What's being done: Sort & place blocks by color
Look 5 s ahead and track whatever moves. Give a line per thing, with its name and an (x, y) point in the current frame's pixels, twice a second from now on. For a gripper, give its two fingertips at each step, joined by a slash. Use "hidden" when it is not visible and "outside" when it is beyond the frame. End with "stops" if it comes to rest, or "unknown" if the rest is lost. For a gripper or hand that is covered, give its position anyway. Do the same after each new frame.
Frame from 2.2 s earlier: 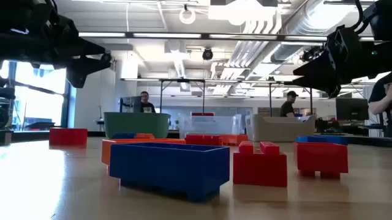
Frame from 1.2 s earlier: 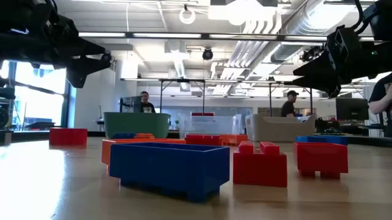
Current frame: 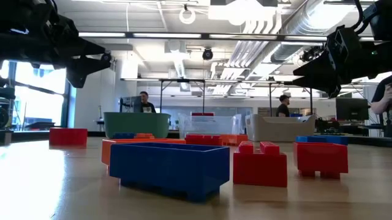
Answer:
robot's right gripper: (293, 75)/(293, 83) (293, 75)/(293, 83) (293, 75)/(293, 83) (293, 75)/(293, 83) (293, 75)/(293, 83) (292, 73)/(293, 82) (290, 59)/(290, 71) (290, 16)/(290, 30) (284, 14)/(288, 28) (279, 52)/(290, 64) (287, 84)/(303, 93)

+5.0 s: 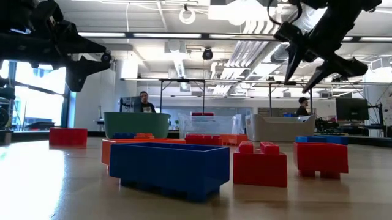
blue block: (311, 142) (311, 142) (311, 142) (301, 134) (287, 123) (272, 108) (257, 83) (282, 104) (285, 117) hidden hidden
robot's left gripper: (110, 65)/(106, 51) (110, 65)/(106, 51) (109, 68)/(106, 54) (109, 68)/(106, 53) (110, 69)/(108, 56) (111, 70)/(109, 57) (111, 70)/(109, 57) (111, 70)/(109, 57) (111, 70)/(109, 56) (111, 71)/(111, 58) (113, 54)/(112, 43)
robot's right gripper: (287, 84)/(303, 93) (296, 113)/(314, 118) (299, 134)/(319, 137) (303, 145)/(323, 147) (303, 144)/(316, 146) (255, 107)/(264, 111) (250, 82)/(258, 83) (277, 108)/(284, 108) (278, 123)/(286, 124) (270, 121)/(283, 125) (263, 97)/(275, 103)

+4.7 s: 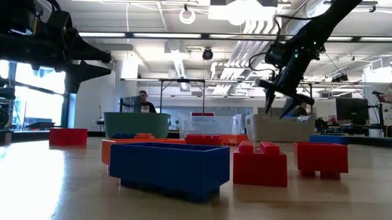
red block: (68, 137) (68, 137) (68, 137) (68, 137) (68, 137) (68, 137) (68, 137) (73, 134) (100, 118) (126, 103) (142, 94)
robot's left gripper: (111, 71)/(111, 59) (114, 46)/(114, 36) (105, 72)/(102, 65) (103, 86)/(103, 78) (84, 104)/(82, 101) (75, 123)/(72, 123) (69, 134)/(65, 138) (69, 141)/(66, 142) (89, 132)/(88, 133) (133, 104)/(134, 104) (142, 97)/(144, 97)
robot's right gripper: (266, 114)/(278, 119) (259, 87)/(270, 94) (251, 78)/(262, 86) (250, 78)/(261, 86) (249, 77)/(260, 85) (249, 77)/(260, 85) (249, 77)/(259, 85) (249, 76)/(259, 85) (247, 74)/(256, 83) (243, 69)/(252, 80) (242, 66)/(250, 78)

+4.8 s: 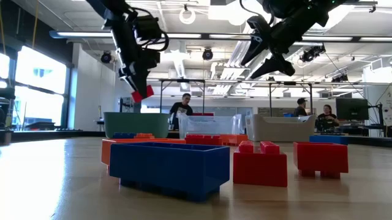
orange block: (233, 140) (233, 140) (233, 140) (233, 140) (233, 140) (233, 140) (233, 140) (234, 140) (234, 140) (231, 136) (213, 116)
robot's left gripper: (143, 97)/(145, 97) (137, 100)/(140, 100) (135, 113)/(137, 113) (133, 113)/(139, 113) (136, 100)/(143, 99) (139, 94)/(145, 92) stops
robot's right gripper: (242, 66)/(251, 78) (242, 68)/(251, 79) (241, 64)/(250, 76) (240, 62)/(249, 75) (237, 92)/(250, 103) (230, 104)/(243, 114) (219, 86)/(231, 95) (225, 119)/(240, 123) (229, 139)/(244, 140) (235, 145)/(241, 145) (209, 116)/(215, 118)

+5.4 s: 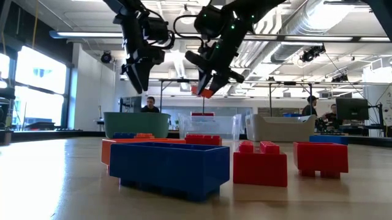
orange block: (202, 92) (207, 108) (212, 124) (215, 134) stops
blue block: (124, 138) (124, 138) (124, 138) (124, 138) (124, 138) (124, 138) (124, 138) (124, 138) (124, 138) (137, 113) (144, 92)
robot's left gripper: (141, 93)/(146, 91) (142, 92)/(146, 89) (136, 91)/(140, 87) (135, 90)/(139, 86) (142, 93)/(140, 88) (127, 115)/(123, 113) (124, 129)/(121, 129) (119, 145)/(115, 146) (120, 144)/(117, 145) (134, 121)/(132, 121) (139, 96)/(137, 95)
robot's right gripper: (200, 95)/(206, 97) (213, 102)/(218, 103) (215, 109)/(221, 111) (216, 109)/(222, 111) (216, 109)/(222, 111) (216, 109)/(222, 111) (216, 109)/(222, 111) (215, 108)/(221, 111) (210, 103)/(216, 109) (202, 95)/(208, 102) (183, 81)/(189, 90)

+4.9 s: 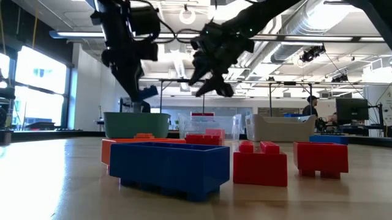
blue block: (145, 94) (138, 82) (136, 70) (137, 68) (145, 64) (153, 70) (161, 76) (184, 93) (227, 105) (259, 88) (274, 99)
robot's left gripper: (138, 100)/(136, 100) (132, 90)/(129, 89) (131, 78)/(127, 78) (132, 77)/(128, 77) (143, 72)/(139, 73) (151, 67)/(148, 68) (152, 66)/(149, 69) (152, 66)/(149, 70) (151, 68)/(150, 71) (159, 63)/(163, 64) (167, 56)/(172, 55)
robot's right gripper: (190, 86)/(195, 95) (164, 63)/(169, 75) (158, 61)/(164, 73) (151, 52)/(160, 70) (148, 46)/(157, 66) (151, 54)/(157, 67) (153, 57)/(156, 63) (185, 95)/(189, 98) (226, 105)/(229, 106) (263, 86)/(266, 84) (272, 104)/(275, 104)

